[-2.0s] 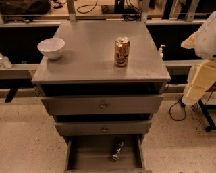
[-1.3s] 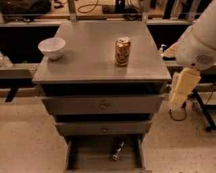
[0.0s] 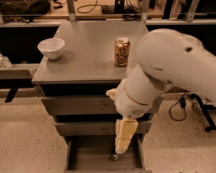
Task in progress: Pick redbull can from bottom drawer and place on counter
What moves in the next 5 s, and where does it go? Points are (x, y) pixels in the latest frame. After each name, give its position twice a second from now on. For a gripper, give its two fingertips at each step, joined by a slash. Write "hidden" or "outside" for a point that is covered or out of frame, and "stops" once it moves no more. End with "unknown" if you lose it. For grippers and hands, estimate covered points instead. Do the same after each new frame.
robot gripper: (107, 93)/(120, 152) (108, 104)/(132, 157) (109, 108)/(137, 157) (106, 110)/(138, 156) (106, 111)/(139, 156) (106, 118)/(140, 158) (107, 136)/(143, 165) (105, 135)/(143, 160) (106, 138)/(143, 157) (108, 145)/(143, 157) (107, 148)/(141, 157)

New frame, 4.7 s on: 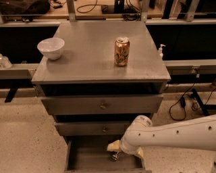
robot gripper: (108, 149)/(142, 158) (107, 148)/(140, 157) (107, 147)/(139, 155) (110, 147)/(139, 157) (112, 146)/(139, 157) (113, 145)/(139, 158) (113, 145)/(137, 158) (113, 145)/(133, 157) (112, 147)/(129, 156) (112, 148)/(126, 156) (112, 149)/(124, 156)

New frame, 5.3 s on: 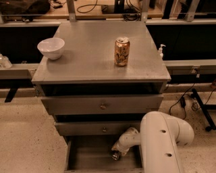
crushed silver Red Bull can: (118, 151) (118, 151) (118, 152) (123, 146) (123, 145) (123, 144) (123, 144) (120, 144) (124, 140) (125, 126) (123, 120)
robot gripper: (112, 149)/(123, 155) (113, 151)/(122, 155) (113, 152)/(122, 156) (118, 146)/(125, 149) (120, 144)/(124, 146) (120, 143)/(120, 143) (120, 143)/(119, 142) (118, 143)/(117, 143) (122, 138)/(121, 139) (125, 124)/(124, 125) (124, 119)/(123, 120)

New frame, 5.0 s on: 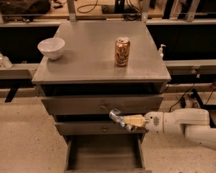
crushed silver Red Bull can: (123, 120) (121, 118) (116, 111) (113, 99) (109, 89) (109, 80) (115, 70) (123, 64) (132, 61) (136, 61) (140, 60)
robot gripper: (124, 119)/(123, 120) (122, 117)/(121, 117) (117, 109)/(116, 111) (115, 97)/(114, 99) (113, 87)/(112, 89) (114, 78)/(112, 80) (119, 68)/(118, 70) (127, 62)/(125, 65) (134, 60)/(132, 63) (138, 60)/(135, 63) (142, 59)/(140, 62)

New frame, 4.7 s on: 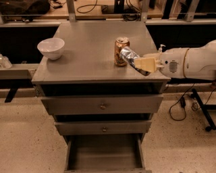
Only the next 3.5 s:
crushed silver Red Bull can: (135, 61) (143, 60) (146, 62) (146, 63) (145, 62) (143, 64) (141, 66) (140, 68)
robot gripper: (137, 59)/(135, 63) (145, 59)/(142, 62) (148, 60)/(145, 64) (149, 61)/(144, 66) (147, 60)/(143, 65) (148, 62)/(139, 67) (148, 63)/(134, 69) (148, 64)/(131, 71)

